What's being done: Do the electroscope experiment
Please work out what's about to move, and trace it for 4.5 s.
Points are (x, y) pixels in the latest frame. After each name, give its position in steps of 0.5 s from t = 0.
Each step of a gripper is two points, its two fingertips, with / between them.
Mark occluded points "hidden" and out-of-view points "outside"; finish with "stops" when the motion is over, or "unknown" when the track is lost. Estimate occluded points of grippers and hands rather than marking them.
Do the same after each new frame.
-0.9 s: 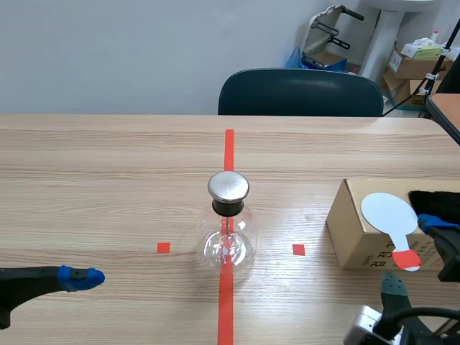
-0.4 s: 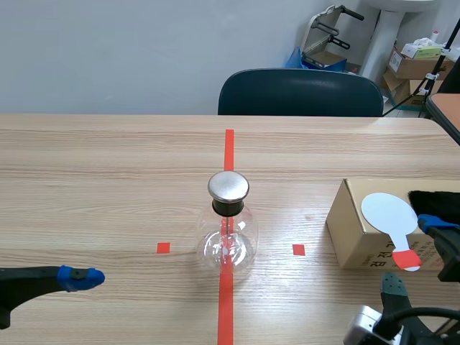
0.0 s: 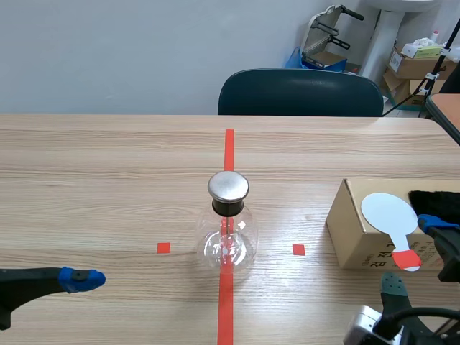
robot's left gripper: (106, 295)/outside (106, 296)/outside (106, 296)/outside (105, 293)/outside (85, 245)/(111, 297) (35, 185)/(75, 215) outside/(45, 191) (31, 134)/(83, 154) (90, 149)/(136, 174) (105, 163)/(148, 194)
robot's right gripper: (387, 270)/(426, 220) (387, 270)/(426, 220) (387, 270)/(426, 220) (387, 270)/(426, 220) (390, 303)/(428, 252) (414, 230)/outside (315, 123)/(398, 82) (274, 133)/(351, 94) (275, 138)/(351, 100) (275, 138)/(351, 99)

